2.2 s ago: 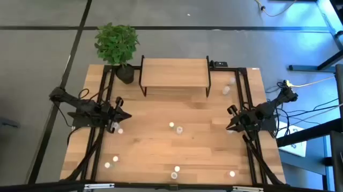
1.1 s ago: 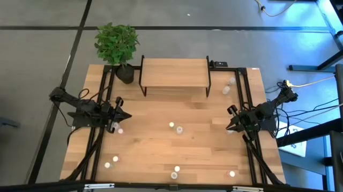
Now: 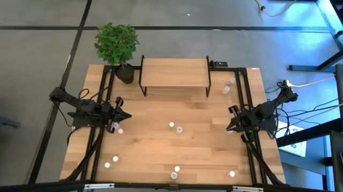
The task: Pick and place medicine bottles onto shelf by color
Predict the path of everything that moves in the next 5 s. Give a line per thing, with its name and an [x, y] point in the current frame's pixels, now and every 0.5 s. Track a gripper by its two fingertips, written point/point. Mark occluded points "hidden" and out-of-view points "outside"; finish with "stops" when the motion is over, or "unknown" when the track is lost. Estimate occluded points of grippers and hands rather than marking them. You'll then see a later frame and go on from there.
robot's left gripper: [132, 116]/[132, 116] [132, 116]/[132, 117] [129, 108]/[129, 108] [135, 113]/[135, 113] [135, 123]/[135, 123] [135, 122]/[135, 122] [136, 123]/[136, 123] [137, 120]/[137, 120] [144, 128]/[144, 128] [156, 125]/[156, 125] [155, 123]/[155, 126]
robot's right gripper: [227, 130]/[226, 129] [226, 128]/[225, 127] [223, 126]/[223, 125] [221, 119]/[221, 118] [221, 112]/[221, 111] [217, 115]/[217, 114] [216, 117]/[216, 116] stops

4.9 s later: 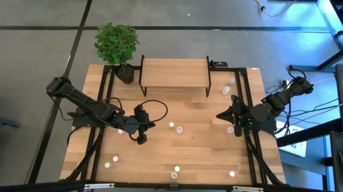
robot's left gripper: [155, 124]/[155, 125] [153, 121]/[154, 130] [146, 117]/[147, 130] [126, 119]/[132, 129] [117, 119]/[121, 130] [115, 120]/[118, 132] [112, 121]/[116, 133] [113, 120]/[116, 131] stops

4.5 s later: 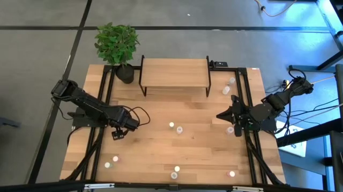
robot's left gripper: [113, 120]/[116, 132] [115, 119]/[117, 131] [115, 121]/[117, 132] [114, 120]/[117, 130] [114, 124]/[116, 129] [113, 123]/[115, 128] [119, 117]/[121, 122] [137, 111]/[139, 117] [154, 109]/[155, 115] [155, 111]/[155, 116] [157, 113]/[157, 118]

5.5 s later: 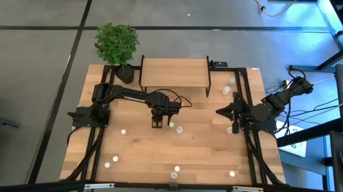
robot's left gripper: [157, 113]/[157, 118] [157, 114]/[157, 118] [157, 114]/[157, 118] [155, 114]/[155, 119] [153, 114]/[154, 119] [156, 105]/[157, 110] [161, 83]/[163, 88] [157, 69]/[159, 74] [154, 66]/[157, 70] [152, 70]/[155, 74] [150, 69]/[153, 73]

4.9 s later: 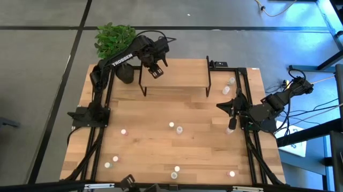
robot's left gripper: [150, 67]/[153, 71] [152, 73]/[154, 77] [153, 76]/[156, 80] [158, 86]/[160, 91] [154, 96]/[156, 101] [151, 84]/[153, 89] [145, 72]/[147, 77] [144, 75]/[145, 79] [143, 75]/[144, 80] [143, 73]/[144, 80] [142, 67]/[144, 77]

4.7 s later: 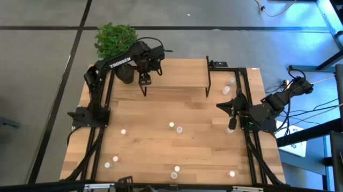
robot's left gripper: [143, 71]/[144, 79] [142, 67]/[144, 77] [142, 70]/[146, 80] [138, 86]/[143, 96] [143, 88]/[144, 93] [144, 86]/[144, 86] [144, 82]/[144, 82] [142, 78]/[142, 78] [144, 76]/[144, 76] [145, 73]/[145, 73] [147, 78]/[147, 78]

